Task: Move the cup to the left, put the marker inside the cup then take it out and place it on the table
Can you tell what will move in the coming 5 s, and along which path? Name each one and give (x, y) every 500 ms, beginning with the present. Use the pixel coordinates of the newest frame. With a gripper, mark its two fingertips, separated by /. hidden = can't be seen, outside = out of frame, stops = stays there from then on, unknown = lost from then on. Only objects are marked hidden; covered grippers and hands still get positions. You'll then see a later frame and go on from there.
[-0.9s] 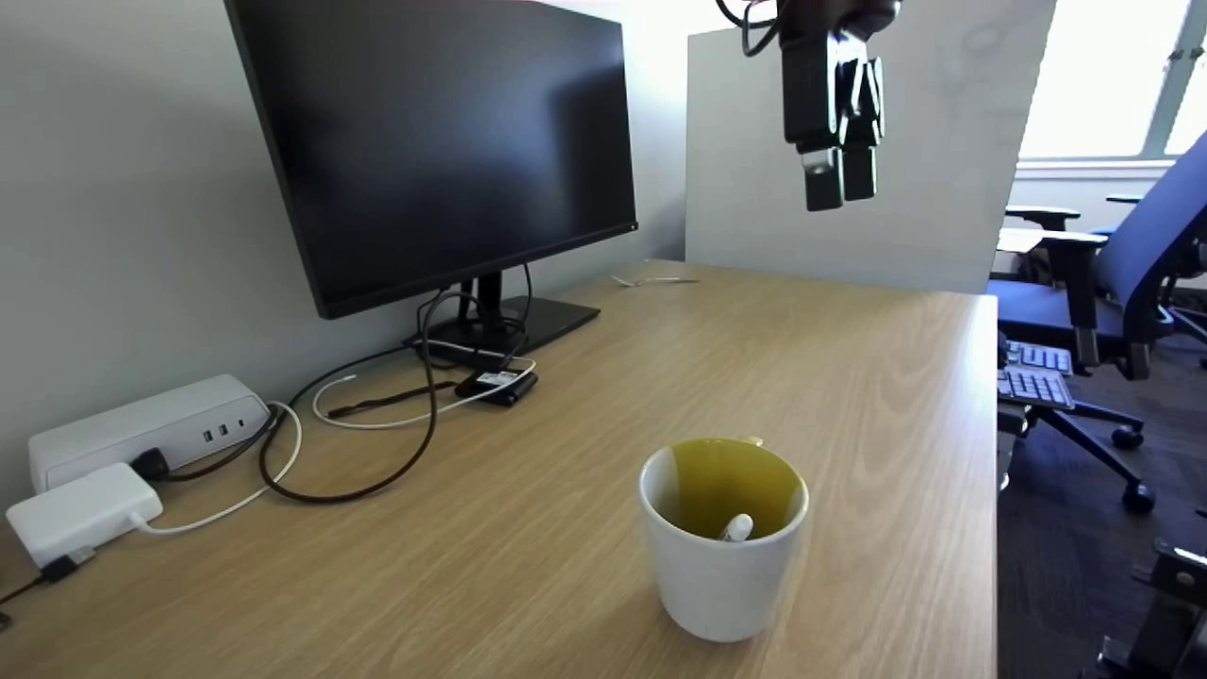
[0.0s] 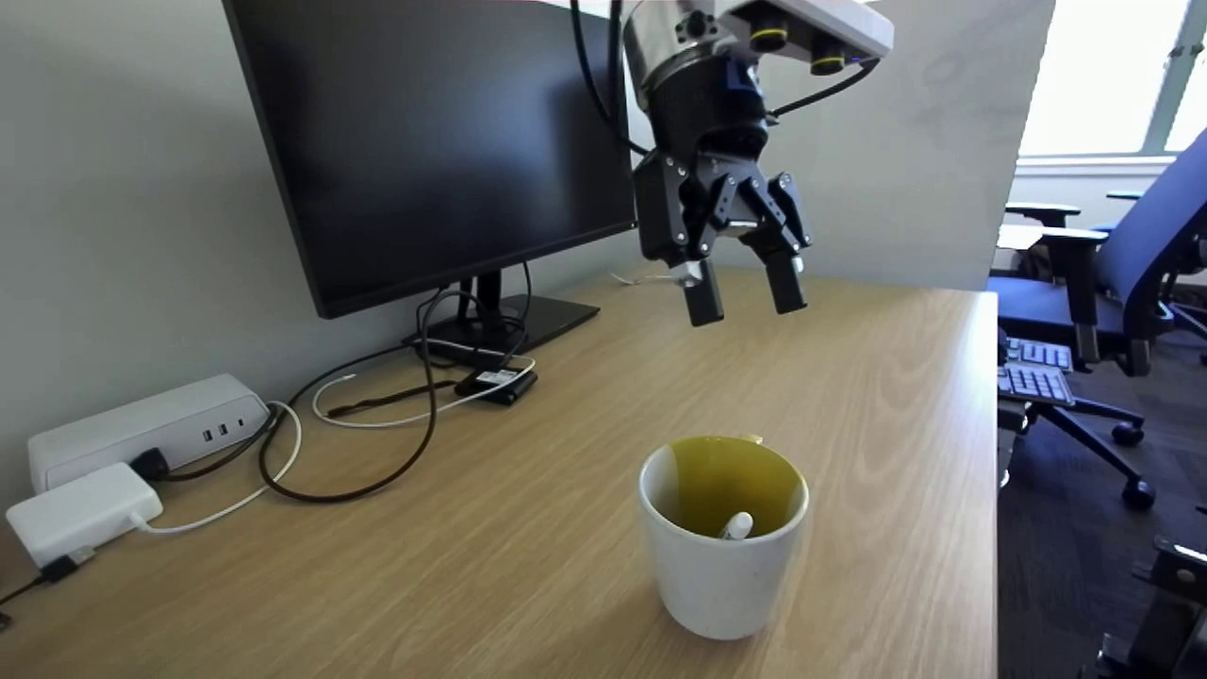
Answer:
white marker with black cap: (719, 553) (719, 553) (719, 553) (719, 553) (719, 553) (719, 553) (719, 553) (719, 553) (719, 553) (732, 549) (760, 530)
gripper: (788, 310)/(715, 322) (757, 373)/(660, 386) (768, 401)/(653, 416) (783, 405)/(656, 424) (801, 412)/(670, 435) (846, 444)/(712, 476) (885, 483)/(750, 529) (887, 514)/(750, 578) (878, 513)/(753, 579) (870, 538)/(793, 586) (850, 564)/(834, 575)

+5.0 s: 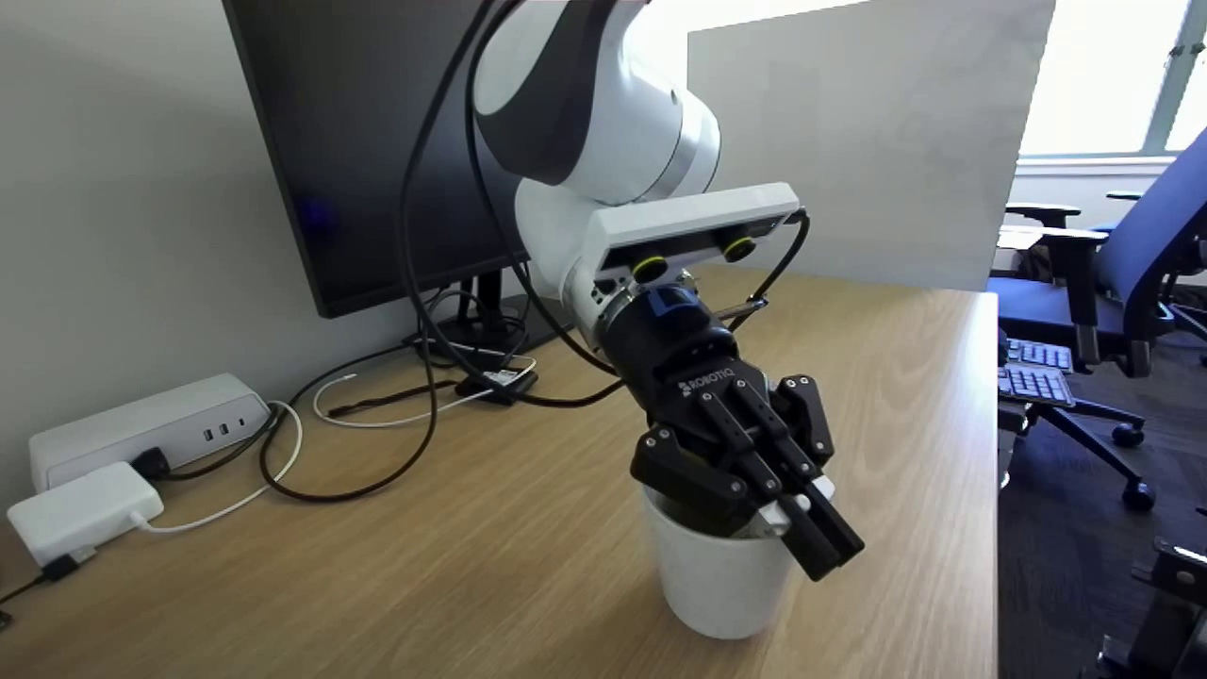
white marker with black cap: (760, 530) (746, 493) (745, 442) (790, 343) (838, 245) (836, 212) (796, 244) (767, 266) (740, 290) (740, 339) (737, 387)
gripper: (850, 564)/(834, 575) (834, 545)/(818, 554) (817, 471)/(801, 479) (904, 331)/(889, 337) (979, 205)/(964, 208) (948, 197)/(935, 202) (861, 267)/(851, 272) (823, 307)/(813, 312) (781, 319)/(773, 322) (788, 382)/(782, 385) (787, 404)/(772, 412)

